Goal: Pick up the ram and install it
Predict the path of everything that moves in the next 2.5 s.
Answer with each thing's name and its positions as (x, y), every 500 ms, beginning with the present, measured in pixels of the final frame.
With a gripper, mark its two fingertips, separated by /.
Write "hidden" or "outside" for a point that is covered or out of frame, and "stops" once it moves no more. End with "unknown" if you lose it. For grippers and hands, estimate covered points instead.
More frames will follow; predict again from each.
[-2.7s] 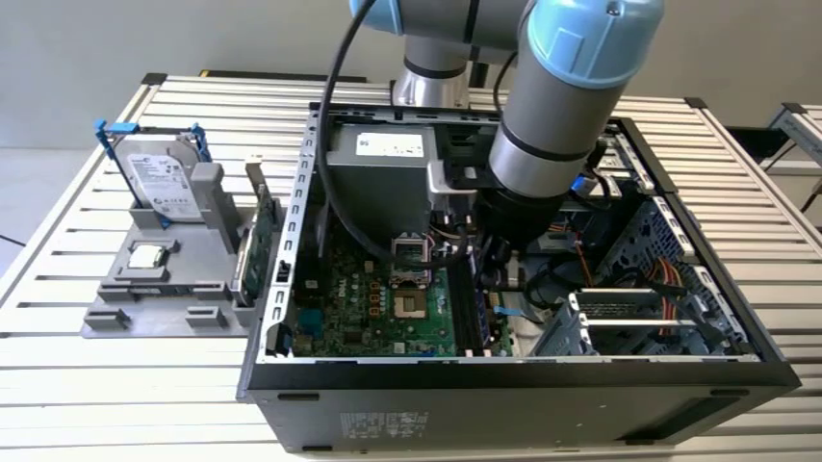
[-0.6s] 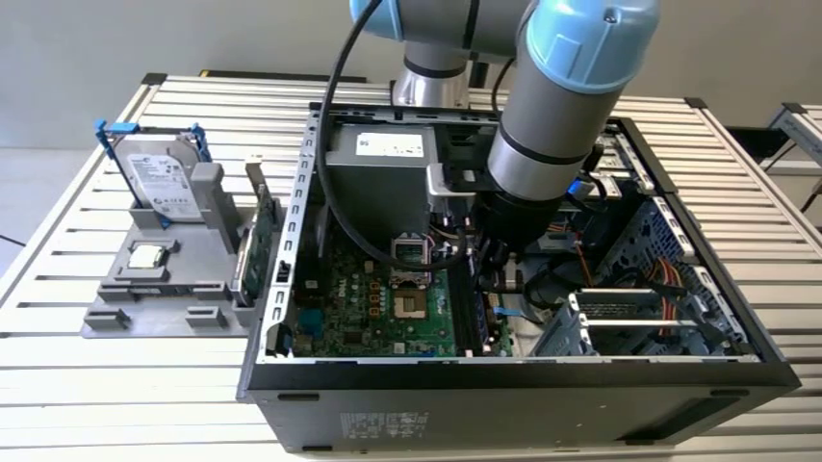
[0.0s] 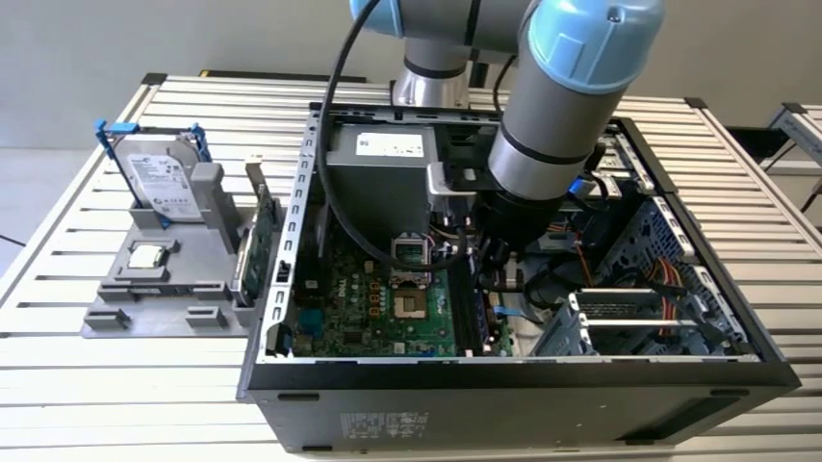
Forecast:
gripper: (481, 285)/(481, 285) (484, 275)/(484, 275) (489, 263)/(489, 263) (493, 251)/(493, 251) (498, 239)/(498, 239) (500, 233)/(500, 233)

